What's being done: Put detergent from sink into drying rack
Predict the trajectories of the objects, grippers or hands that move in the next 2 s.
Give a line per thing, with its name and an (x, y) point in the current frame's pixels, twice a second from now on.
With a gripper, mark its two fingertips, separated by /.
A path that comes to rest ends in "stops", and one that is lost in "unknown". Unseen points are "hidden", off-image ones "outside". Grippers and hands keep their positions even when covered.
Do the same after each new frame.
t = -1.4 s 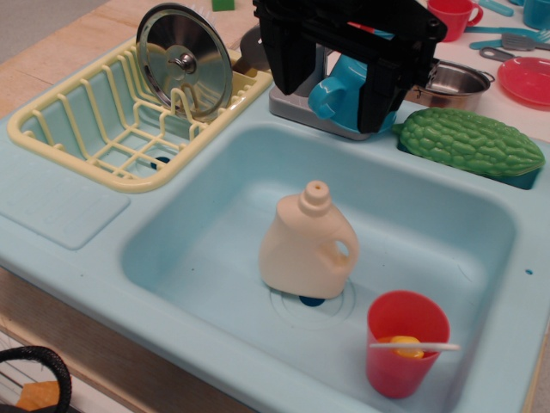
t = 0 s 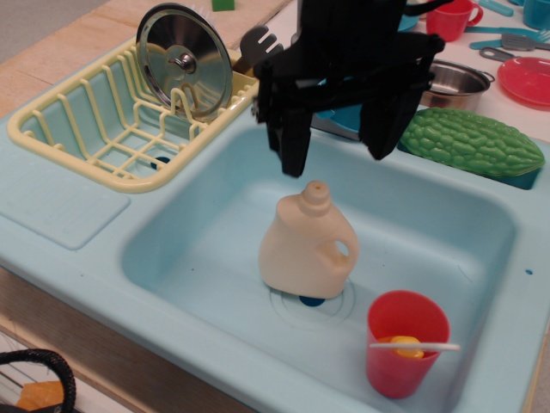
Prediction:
cream detergent bottle: (308, 245) (308, 245) (296, 225) (282, 200) (267, 175)
black robot gripper: (292, 174)/(380, 157) (286, 215)/(368, 189) (275, 210)/(351, 185) (264, 193)/(333, 172) (253, 176)/(314, 159)

